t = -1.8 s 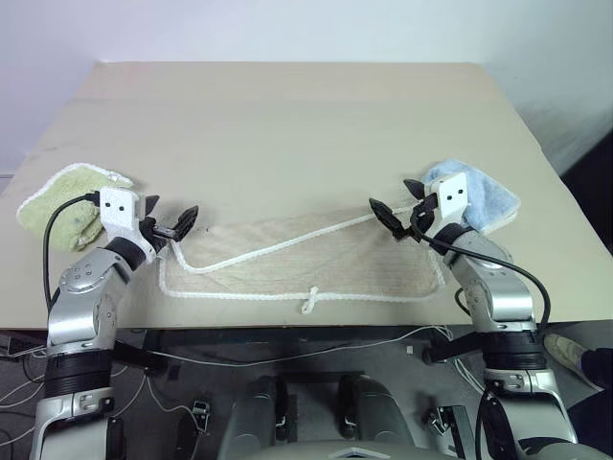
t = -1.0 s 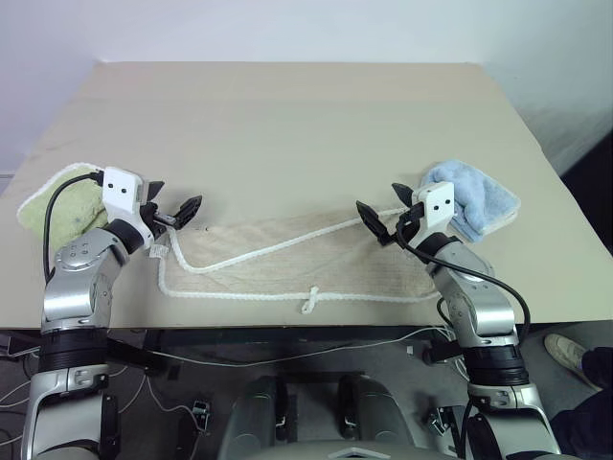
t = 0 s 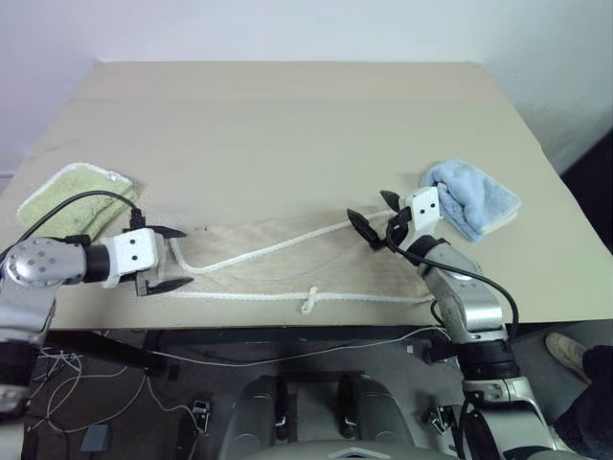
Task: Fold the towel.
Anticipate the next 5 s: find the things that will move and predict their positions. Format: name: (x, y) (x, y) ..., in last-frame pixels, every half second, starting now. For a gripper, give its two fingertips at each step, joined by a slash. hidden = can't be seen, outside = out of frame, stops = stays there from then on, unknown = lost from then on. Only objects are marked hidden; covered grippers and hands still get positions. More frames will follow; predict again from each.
beige towel with white trim: (303, 257) (303, 256) (303, 255) (303, 255) (303, 254) (303, 254) (303, 254) (303, 254) (295, 211) (284, 167) (279, 172)
left gripper: (187, 235)/(193, 279) (197, 224)/(198, 269) (188, 220)/(187, 265) (204, 241)/(201, 262) (197, 224)/(199, 235) (194, 225)/(198, 231) (196, 232)/(199, 238) (197, 239)/(201, 245) (168, 167)/(176, 170) (132, 136)/(146, 139) (130, 162)/(143, 166)
right gripper: (347, 209)/(380, 191) (355, 208)/(390, 190) (353, 208)/(388, 190) (351, 209)/(385, 191) (369, 210)/(403, 185) (391, 206)/(417, 176) (397, 205)/(411, 186) (403, 203)/(404, 196) (412, 159)/(412, 153) (422, 145)/(423, 137) (416, 165)/(416, 158)

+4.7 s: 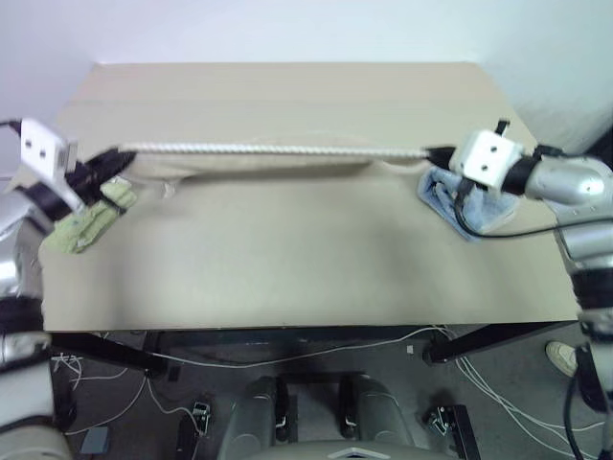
beige towel with white trim: (280, 157) (278, 182) (276, 207) (275, 222) (275, 222) (275, 222) (275, 222) (275, 222) (291, 222) (297, 222) (284, 221)
left gripper: (122, 148)/(136, 152) (135, 171)/(148, 175) (148, 195)/(160, 198) (155, 207)/(170, 214) (114, 208)/(151, 214) (171, 204)/(206, 230) (224, 220)/(246, 256) (227, 225)/(249, 261) (229, 224)/(252, 259) (234, 223)/(257, 258) (233, 229)/(258, 261)
right gripper: (425, 156)/(425, 149) (409, 171)/(409, 164) (393, 186)/(394, 179) (384, 199)/(385, 193) (407, 179)/(441, 145) (396, 232)/(398, 241) (382, 215)/(395, 241) (390, 220)/(394, 229) (409, 208)/(411, 214) (377, 206)/(380, 207) (313, 231)/(322, 218)

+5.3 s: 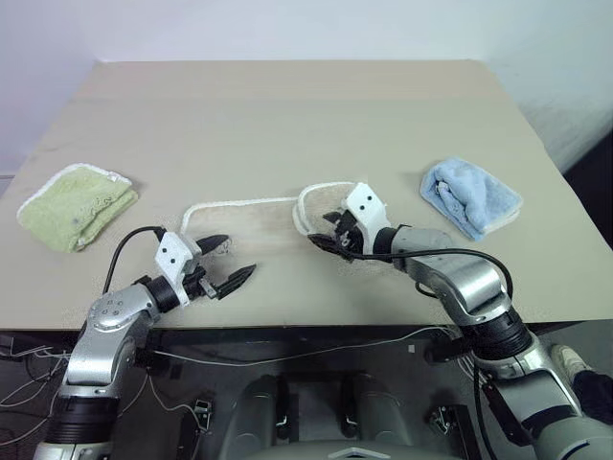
beige towel with white trim: (283, 221) (281, 222) (280, 224) (285, 224) (287, 224) (272, 221) (267, 214) (283, 214) (292, 218) stops
left gripper: (229, 236)/(256, 264) (204, 243)/(234, 243) (206, 255)/(210, 250) (206, 236)/(210, 227) (205, 232)/(209, 225) (185, 226)/(189, 222) (199, 189)/(204, 187) (278, 194)/(282, 194) (319, 204)/(336, 214) (291, 196)/(309, 205) (262, 200)/(270, 201)
right gripper: (307, 236)/(323, 216) (329, 190)/(341, 180) (309, 221)/(312, 216) (323, 189)/(327, 183) (331, 177)/(336, 171) (333, 180)/(337, 174) (333, 180)/(337, 174) (341, 176)/(345, 171) (348, 175)/(353, 170) (333, 183)/(337, 178) (308, 200)/(311, 197)

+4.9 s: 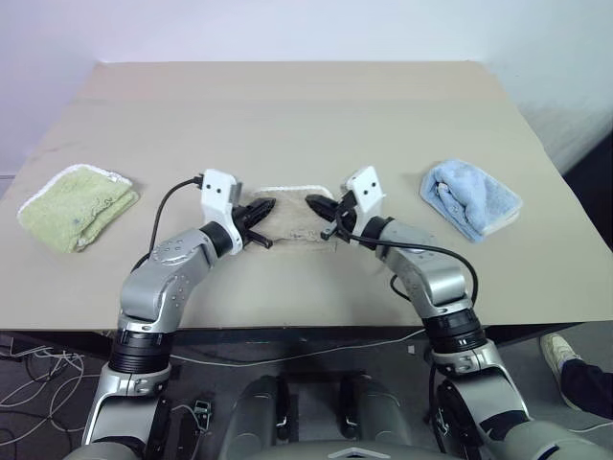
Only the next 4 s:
beige towel with white trim: (292, 219) (292, 219) (292, 219) (289, 219) (285, 218) (332, 209) (412, 195) (477, 183) (481, 184)
left gripper: (267, 198)/(276, 199) (240, 208)/(247, 209) (213, 217)/(218, 219) (219, 221)/(223, 223) (225, 219)/(230, 221) (242, 219)/(247, 221) (269, 219)/(274, 222) (291, 220)/(296, 223) (292, 216)/(297, 218)
right gripper: (306, 199)/(308, 195) (317, 203)/(323, 206) (329, 207)/(337, 217) (307, 220)/(316, 230) (298, 221)/(305, 229) (346, 215)/(350, 222) (421, 208)/(423, 214) (486, 197)/(487, 207) (520, 170)/(522, 199)

